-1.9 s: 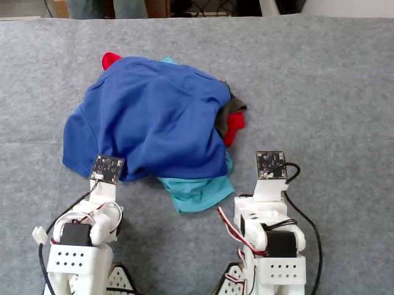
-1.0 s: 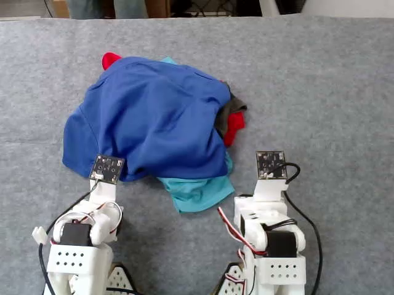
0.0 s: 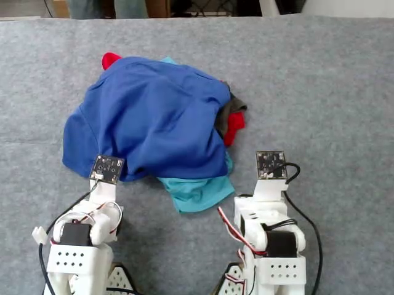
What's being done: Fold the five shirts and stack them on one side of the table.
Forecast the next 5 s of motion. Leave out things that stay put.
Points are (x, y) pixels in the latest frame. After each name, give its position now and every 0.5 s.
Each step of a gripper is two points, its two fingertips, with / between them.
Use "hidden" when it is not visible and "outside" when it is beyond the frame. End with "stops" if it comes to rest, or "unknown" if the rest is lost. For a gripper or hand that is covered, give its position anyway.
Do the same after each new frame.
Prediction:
royal blue shirt: (147, 120) (147, 120) (147, 120) (147, 120) (147, 120) (147, 120) (144, 119) (163, 111) (300, 162) (311, 168) (311, 168)
left gripper: (105, 212)/(111, 213) (105, 212)/(111, 213) (105, 212)/(111, 213) (105, 212)/(111, 213) (105, 212)/(111, 213) (105, 212)/(111, 213) (105, 212)/(111, 213) (105, 212)/(111, 213) (105, 212)/(111, 213) (105, 212)/(111, 213) (96, 157)/(111, 154)
right gripper: (256, 208)/(262, 208) (256, 208)/(262, 208) (243, 206)/(250, 205) (228, 182)/(242, 180) (205, 155)/(224, 150) (169, 146)/(188, 135) (163, 133)/(172, 127) (220, 89)/(227, 86) (310, 122)/(316, 122) (285, 174)/(291, 175) (285, 174)/(291, 175)

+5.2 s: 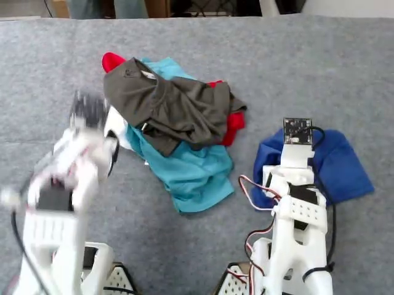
royal blue shirt: (311, 168) (311, 168) (311, 168) (311, 168) (311, 168) (311, 168) (311, 168) (301, 166) (248, 157) (195, 148) (180, 151)
dark grey shirt: (174, 108) (175, 107) (158, 104) (74, 104) (22, 101) (57, 77) (53, 81) (41, 97) (42, 92) (43, 86) (43, 83)
turquoise shirt: (182, 143) (182, 142) (167, 141) (96, 143) (43, 159) (44, 154) stops
red shirt: (179, 106) (179, 106) (173, 106) (149, 108) (149, 109) (147, 109) (115, 99) (27, 70) (32, 86) (37, 102) (41, 112)
white shirt: (140, 120) (140, 120) (138, 119) (126, 115) (126, 115) (126, 115) (103, 108) (24, 90) (26, 105) (27, 119) (28, 128)
left gripper: (92, 135)/(111, 131) (119, 102)/(138, 104) (114, 98)/(127, 100) (42, 95)/(48, 93) outside (100, 112)/(140, 116) (83, 103)/(105, 107) (0, 63)/(5, 59) outside outside outside
right gripper: (284, 175)/(291, 175) (284, 175)/(290, 176) (283, 176)/(289, 176) (283, 176)/(289, 176) (281, 176)/(287, 176) (281, 176)/(287, 176) (281, 176)/(287, 176) (276, 171)/(283, 171) (255, 147)/(261, 147) (233, 124)/(239, 122) (241, 131)/(247, 129)

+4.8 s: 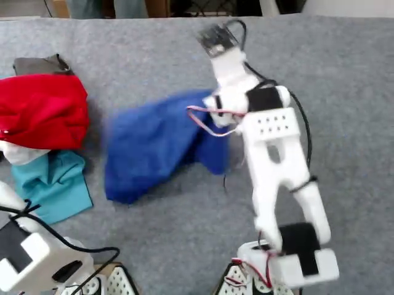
royal blue shirt: (164, 143) (205, 164) (222, 173) (224, 174) (241, 181) (249, 187) (252, 190) (257, 193) (250, 188) (199, 157) (185, 119)
left gripper: outside (83, 183)/(124, 184) (73, 186)/(114, 185) (55, 191)/(97, 187) (43, 192)/(85, 186) (40, 192)/(81, 185) (40, 193)/(81, 186) (40, 193)/(81, 187) (41, 194)/(82, 189) (40, 195)/(81, 189) (36, 196)/(77, 190)
right gripper: (220, 109)/(227, 107) (272, 163)/(278, 161) (290, 176)/(296, 174) (284, 162)/(290, 160) (315, 172)/(321, 171) (309, 171)/(315, 170) (288, 172)/(302, 168) (249, 181)/(268, 174) (196, 175)/(209, 167) (169, 127)/(176, 124) (204, 91)/(210, 89)

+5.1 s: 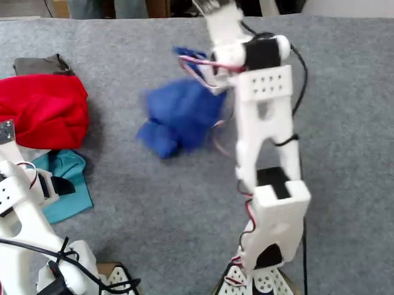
royal blue shirt: (184, 111) (240, 150) (251, 156) (262, 163) (265, 164) (264, 164) (265, 168) (271, 178) stops
left gripper: (35, 196)/(76, 191) (44, 184)/(87, 177) (108, 180)/(144, 181) (171, 175)/(202, 185) (190, 167)/(210, 176) (163, 151)/(177, 155) (119, 154)/(131, 155) (122, 154)/(134, 155) (150, 154)/(162, 157) (178, 155)/(189, 159) (197, 149)/(208, 154)
right gripper: (214, 85)/(220, 83) (289, 154)/(297, 152) (303, 154)/(312, 153) (316, 154)/(327, 154) (311, 162)/(327, 162) (284, 164)/(300, 162) (279, 177)/(286, 175) (273, 214)/(281, 212) (285, 209)/(292, 207) (296, 204)/(303, 202) (308, 195)/(315, 194)

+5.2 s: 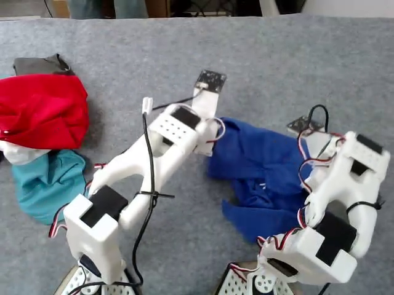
royal blue shirt: (271, 178) (273, 176) (277, 162) (277, 162) (278, 162) (274, 159) (245, 141) (226, 129) (223, 126) (224, 127) (229, 143)
left gripper: (199, 143)/(211, 147) (186, 128)/(198, 134) (198, 140)/(209, 147) (219, 142)/(230, 149) (236, 154)/(247, 159) (238, 140)/(244, 142) (196, 101)/(203, 102) (149, 78)/(166, 78) (101, 87)/(133, 85) (71, 121)/(109, 117) (62, 152)/(101, 147)
right gripper: (313, 189)/(319, 188) (342, 146)/(348, 145) (336, 100)/(342, 100) (340, 101)/(356, 104) (369, 117)/(387, 121) (331, 143)/(353, 145) (284, 158)/(304, 155) (248, 159)/(264, 154) (235, 149)/(246, 145) (230, 161)/(241, 157) (234, 188)/(242, 185)

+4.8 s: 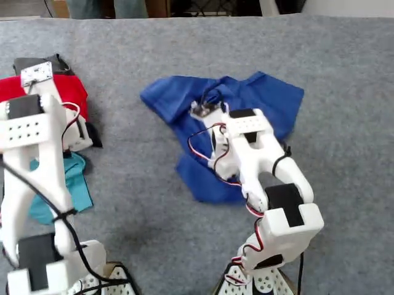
royal blue shirt: (225, 129) (236, 164) (239, 173) (239, 173) (239, 173) (239, 173) (239, 173) (235, 169) (231, 170) (227, 175) (226, 178)
left gripper: (63, 152)/(102, 147) (62, 153)/(101, 148) (103, 156)/(137, 159) (143, 168)/(170, 177) (159, 171)/(181, 185) (170, 168)/(186, 179) (173, 158)/(180, 163) (163, 126)/(170, 129) (155, 111)/(162, 113) (147, 108)/(155, 110) (129, 123)/(137, 127)
right gripper: (227, 175)/(234, 171) (245, 208)/(253, 205) (262, 214)/(274, 211) (273, 194)/(287, 189) (278, 177)/(291, 172) (280, 178)/(291, 173) (275, 178)/(285, 173) (250, 178)/(258, 174) (247, 184)/(255, 180) (259, 194)/(267, 190) (277, 176)/(288, 172)

